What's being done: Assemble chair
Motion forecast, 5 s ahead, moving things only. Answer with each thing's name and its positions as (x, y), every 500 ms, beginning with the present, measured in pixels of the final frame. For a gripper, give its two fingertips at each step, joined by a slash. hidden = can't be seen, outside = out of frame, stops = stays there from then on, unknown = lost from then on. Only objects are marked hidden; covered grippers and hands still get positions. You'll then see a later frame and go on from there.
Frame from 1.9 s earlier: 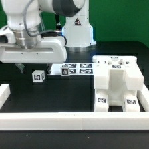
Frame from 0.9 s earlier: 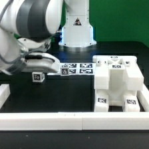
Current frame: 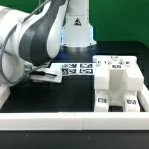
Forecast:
white tagged cube nut: (38, 76) (37, 76) (41, 65) (39, 72) (37, 74) (35, 74) (35, 76) (36, 76) stops
gripper: (30, 75)/(48, 77) (34, 75)/(42, 76) (39, 67)/(46, 66) (34, 73)/(42, 73) (34, 75)/(42, 76) (27, 74)/(44, 76) (30, 74)/(50, 74) (30, 72)/(51, 71) (27, 72)/(48, 70) (28, 73)/(49, 73) (26, 74)/(47, 73)

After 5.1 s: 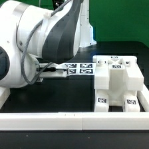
white tagged cube nut: (37, 76) (37, 75) (38, 72) (39, 68) (42, 63) (45, 57) (51, 52) (70, 46) (92, 44) (104, 44) (137, 46)
gripper: (26, 74)/(47, 73) (27, 76)/(47, 76) (33, 76)/(41, 76) (32, 66)/(41, 66) (29, 67)/(38, 66) (42, 55)/(53, 54) (47, 51)/(59, 50) (60, 45)/(72, 46) (88, 44)/(100, 43) (93, 43)/(105, 43) (131, 47)/(143, 45)

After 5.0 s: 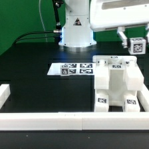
white tagged cube nut: (137, 46) (135, 50) (131, 54) (133, 55) (133, 56) (133, 57) (133, 57) (132, 57) (132, 57) (133, 57) (134, 57)
gripper: (131, 47)/(143, 45) (129, 50)/(141, 49) (125, 54)/(137, 54) (127, 55)/(139, 54) (127, 57)/(139, 56) (127, 58)/(140, 57) (121, 58)/(146, 56) (120, 56)/(148, 54) (121, 57)/outside (124, 58)/(147, 57) (129, 57)/(142, 58)

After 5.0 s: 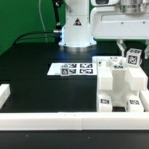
white tagged cube nut: (134, 57) (134, 57) (135, 57) (135, 57) (136, 57) (138, 58) (141, 58) (141, 58) (140, 59) stops
white chair assembly: (120, 84) (120, 83) (121, 84) (121, 84) (121, 84) (123, 84) (125, 85) stops
gripper: (129, 57)/(142, 58) (131, 56)/(141, 59) (133, 56)/(140, 59) (127, 54)/(148, 59) (122, 55)/outside (129, 57)/outside (136, 56)/(148, 57) (142, 58)/outside (140, 58)/outside (130, 58)/outside (128, 59)/outside

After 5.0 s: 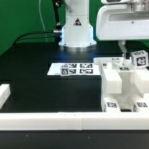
white chair assembly: (125, 85) (125, 85) (125, 85) (125, 85) (125, 85) (125, 85) (125, 85) (124, 85) (122, 85) stops
gripper: (128, 59)/outside (136, 59)/(148, 59) (138, 59)/(146, 61) (136, 58)/(148, 62) (128, 60)/outside (128, 61)/outside (135, 61)/(147, 63) (142, 61)/(147, 63) (139, 60)/outside (129, 60)/outside (124, 63)/outside

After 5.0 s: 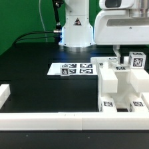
white tagged cube nut: (137, 60) (138, 60) (141, 61) (141, 61) (140, 61) (140, 61) (139, 61) (139, 61) (141, 61) (140, 61) (138, 61)
white chair assembly: (122, 85) (123, 85) (125, 85) (126, 85) (125, 85) (124, 85) (124, 85) (124, 85) (126, 84) (125, 85) (123, 85)
gripper: (124, 63)/outside (133, 63)/(145, 64) (138, 63)/(146, 65) (137, 63)/(147, 67) (128, 63)/outside (123, 64)/outside (132, 64)/(144, 66) (134, 64)/(142, 67) (141, 64)/(143, 68) (139, 62)/(143, 69) (130, 61)/outside

